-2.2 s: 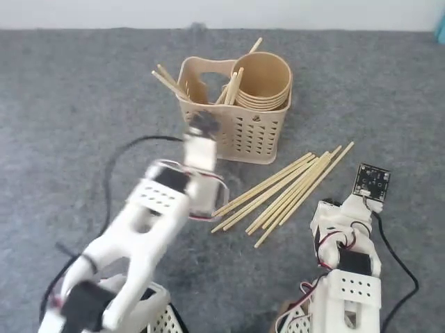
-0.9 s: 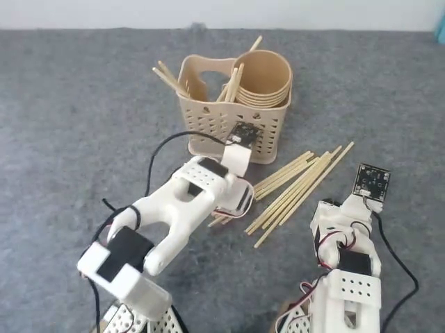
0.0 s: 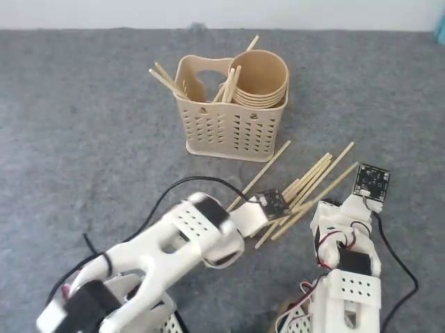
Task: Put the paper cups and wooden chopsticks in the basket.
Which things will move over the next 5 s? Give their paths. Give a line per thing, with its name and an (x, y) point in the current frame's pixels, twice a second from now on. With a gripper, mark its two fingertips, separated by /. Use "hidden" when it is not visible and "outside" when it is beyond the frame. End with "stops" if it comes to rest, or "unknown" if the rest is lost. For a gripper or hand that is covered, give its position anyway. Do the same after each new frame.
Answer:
wooden chopstick: (233, 228) (225, 224) (218, 221) (216, 220) (216, 220) (214, 217) (211, 213) (207, 208) (194, 182) (179, 166) (163, 154)
wooden chopstick: (240, 225) (234, 223) (227, 220) stops
left gripper: (222, 228)/(228, 234) (199, 217)/(209, 230) (176, 207)/(190, 225) (180, 205)/(197, 224) (189, 206)/(207, 225) (191, 210)/(204, 225) (194, 212)/(203, 221) (197, 214)/(201, 217) (185, 192)/(189, 195) (174, 173)/(179, 175) (159, 162)/(165, 163)
right gripper: (327, 200)/(342, 203) (327, 200)/(342, 203) (327, 200)/(342, 203) (327, 200)/(342, 203) (327, 200)/(342, 203) (327, 200)/(342, 203) (327, 200)/(342, 203) (327, 200)/(342, 203) (339, 213)/(354, 219) (343, 204)/(358, 212) (339, 181)/(354, 192)

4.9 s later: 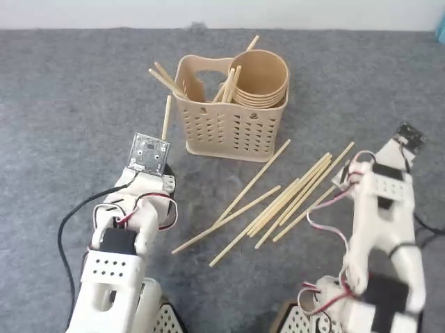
wooden chopstick: (163, 154) (163, 154) (163, 154) (163, 154) (162, 154) (167, 153) (171, 152) (171, 150) stops
wooden chopstick: (317, 203) (317, 201) (318, 204) (317, 213) (326, 203) (340, 157) (313, 104) (258, 59) (213, 27) (209, 49) (205, 71)
left gripper: (159, 162)/(165, 163) (159, 162)/(165, 163) (159, 162)/(165, 163) (159, 162)/(165, 163) (159, 161)/(165, 162) (164, 158)/(170, 158) (168, 154)/(174, 154) (168, 152)/(173, 152) stops
right gripper: (342, 182)/(357, 193) (334, 178)/(346, 188) (335, 180)/(343, 188) (336, 189)/(341, 193) (342, 183)/(346, 186) (352, 138)/(358, 141) (321, 84)/(328, 86) (263, 38)/(270, 38) (222, 13)/(231, 12) (249, 74)/(264, 72) (277, 134)/(298, 132)

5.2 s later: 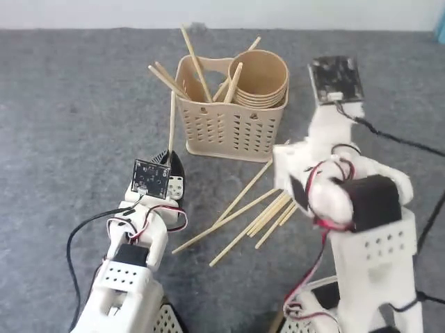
wooden chopstick: (170, 148) (170, 147) (170, 146) (159, 131) (142, 99) (150, 44) (184, 22) (192, 51) (199, 83) (204, 110) (204, 110)
left gripper: (168, 151)/(173, 151) (167, 149)/(173, 149) (167, 147)/(172, 147) (156, 139)/(162, 139) (151, 104)/(159, 104) (159, 47)/(169, 48) (181, 20)/(188, 21) (179, 60)/(192, 61) (174, 109)/(194, 112) (172, 165)/(195, 169) (202, 201)/(219, 211)
right gripper: (288, 158)/(311, 156) (303, 190)/(324, 190) (307, 207)/(325, 210) stops

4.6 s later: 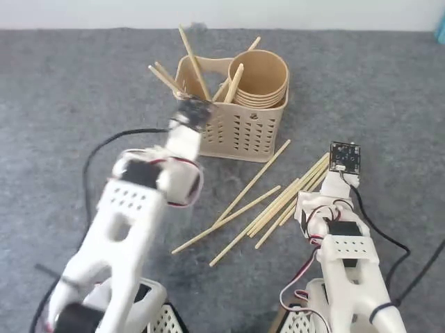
wooden chopstick: (226, 219) (226, 219) (226, 219) (225, 217) (235, 226) (216, 200) (194, 155) (170, 105) (189, 12) (224, 40) (210, 91)
wooden chopstick: (253, 182) (253, 182) (253, 182) (253, 182) (263, 205) (266, 211) stops
wooden chopstick: (291, 196) (291, 196) (291, 196) (291, 196) (291, 196) (299, 207) stops
left gripper: (174, 180)/(195, 186) (209, 206)/(225, 218) (216, 215)/(230, 230) (215, 215)/(223, 224) (226, 228)/(230, 232) (205, 204)/(209, 208) (185, 161)/(192, 162) (164, 112)/(177, 111) (186, 8)/(195, 10) (218, 22)/(236, 29) (146, 8)/(177, 16)

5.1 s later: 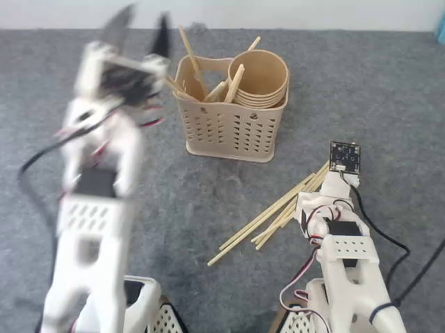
wooden chopstick: (300, 209) (300, 209) (300, 209) (300, 209) (300, 205) (300, 205) (301, 207) (307, 214) (331, 147) (281, 69) (223, 23)
left gripper: (132, 5)/(165, 13) (96, 101)/(121, 99) (108, 138)/(131, 135) (131, 159)/(154, 158) (135, 163)/(158, 162) stops
right gripper: (307, 207)/(325, 210) (310, 210)/(328, 214) (312, 206)/(330, 210) (313, 200)/(331, 206) (310, 197)/(328, 203) (311, 195)/(326, 201) (315, 193)/(327, 198) (320, 195)/(326, 199) (338, 136)/(343, 140) (285, 60)/(292, 62) (225, 1)/(236, 0)

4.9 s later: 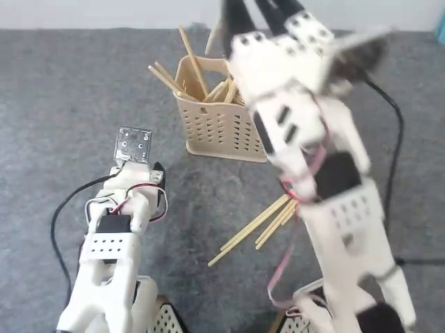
wooden chopstick: (226, 8) (210, 80) (210, 83) stops
wooden chopstick: (318, 183) (318, 183) (318, 183) (318, 183) (318, 183) (318, 183) (322, 182) (325, 196) (326, 212) (326, 224) (326, 235)
left gripper: (135, 162)/(158, 162) (134, 160)/(157, 160) (134, 160)/(157, 160) (134, 160)/(157, 160) (137, 164)/(160, 165) (141, 171)/(164, 173) (142, 171)/(165, 173) (142, 171)/(165, 173) (156, 176)/(178, 181) (178, 184)/(199, 192) (201, 191)/(221, 204)
right gripper: (228, 0)/(236, 0) (211, 3)/(232, 0) (264, 67)/(285, 65) (304, 139)/(325, 140) (324, 183)/(342, 190) (337, 164)/(352, 174) (340, 153)/(353, 163) (348, 162)/(355, 168) (351, 177)/(355, 180) (347, 191)/(353, 196) (344, 205)/(351, 211)

